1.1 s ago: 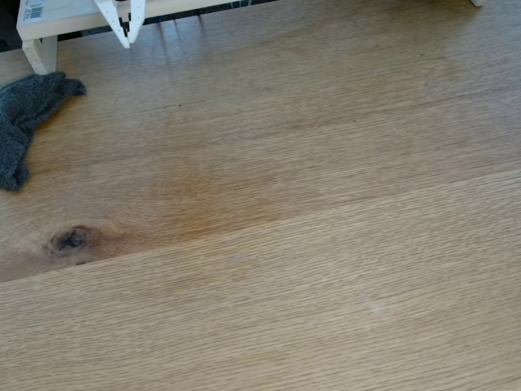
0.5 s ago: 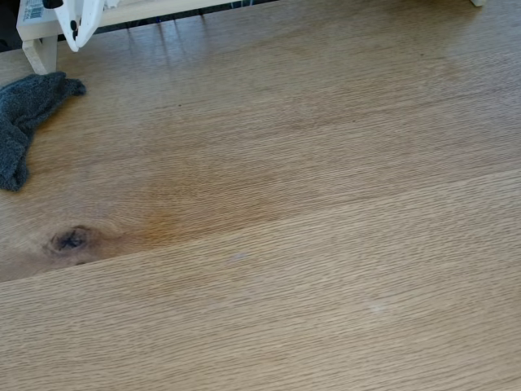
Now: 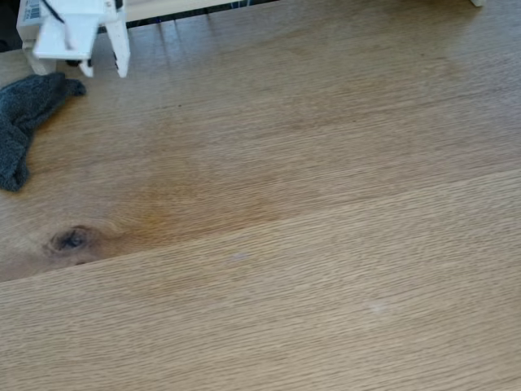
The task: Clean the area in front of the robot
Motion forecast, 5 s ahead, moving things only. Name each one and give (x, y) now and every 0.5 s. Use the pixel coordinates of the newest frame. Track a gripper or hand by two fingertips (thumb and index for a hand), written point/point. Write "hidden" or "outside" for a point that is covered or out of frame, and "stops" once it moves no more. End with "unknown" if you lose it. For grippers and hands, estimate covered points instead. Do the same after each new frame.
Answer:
dark grey sock: (27, 119) (25, 119) (24, 120) (51, 112) (183, 89) (265, 142) (260, 205) (237, 225) (274, 210) (256, 244) (213, 274)
small white case: hidden hidden hidden (336, 1) hidden hidden hidden hidden hidden hidden (487, 131)
white robot gripper: (123, 77)/(90, 76) (82, 94)/(59, 89) (42, 111)/(28, 103) (31, 115)/(32, 103) (139, 90)/(169, 69) (230, 149)/(248, 123) (220, 209)/(241, 184) (201, 230)/(223, 207) (247, 219)/(261, 192) (226, 253)/(240, 223) (176, 275)/(199, 249)

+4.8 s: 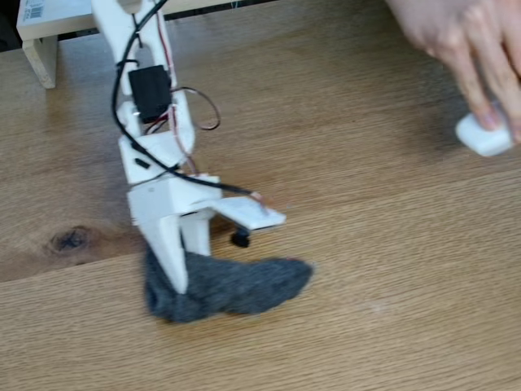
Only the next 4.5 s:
dark grey sock: (220, 286) (204, 256) (301, 213) (200, 254) (57, 170) (24, 106) (41, 115) (46, 119) stops
small white case: (487, 131) hidden hidden (486, 15) hidden hidden hidden hidden hidden hidden
white robot gripper: (182, 292)/(202, 262) (165, 249)/(194, 230) (269, 223)/(284, 193) (161, 258)/(188, 231) (30, 181)/(39, 164) (13, 113)/(7, 100) outside (54, 56)/(46, 59) (138, 40)/(133, 46) (139, 42)/(135, 47)
human hand: (487, 104)/(491, 127) outside outside (471, 7)/(498, 19) outside outside outside outside outside outside

